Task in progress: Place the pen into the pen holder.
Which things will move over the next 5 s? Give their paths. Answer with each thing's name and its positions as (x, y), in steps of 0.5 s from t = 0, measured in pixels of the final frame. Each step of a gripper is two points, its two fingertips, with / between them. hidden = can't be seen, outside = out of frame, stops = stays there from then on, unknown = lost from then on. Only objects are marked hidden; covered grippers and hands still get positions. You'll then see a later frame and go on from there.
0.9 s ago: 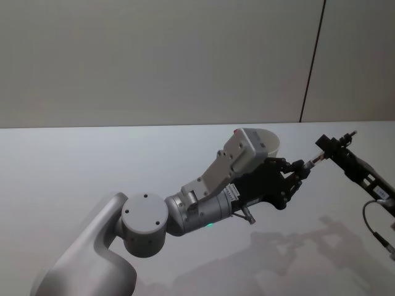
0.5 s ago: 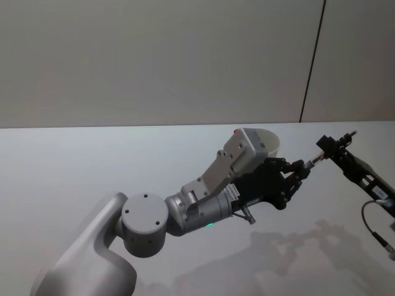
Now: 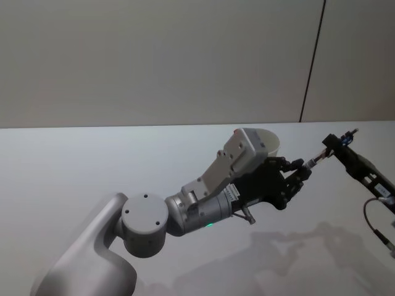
black pen: (312, 163) (313, 155) (315, 148) (317, 131) (312, 115) (297, 112) (284, 116) (274, 122) hidden hidden hidden
robot's left gripper: (299, 167)/(305, 175) (295, 159)/(313, 183) (290, 153)/(317, 190) stops
robot's right gripper: (328, 140)/(330, 140) (331, 137)/(333, 137) (334, 125)/(336, 125) (332, 106)/(335, 105) (324, 88)/(327, 87) (305, 87)/(308, 86) (288, 91)/(291, 90) (276, 98)/(279, 96) (267, 105)/(275, 101) (261, 108)/(279, 98) (260, 110)/(281, 98)

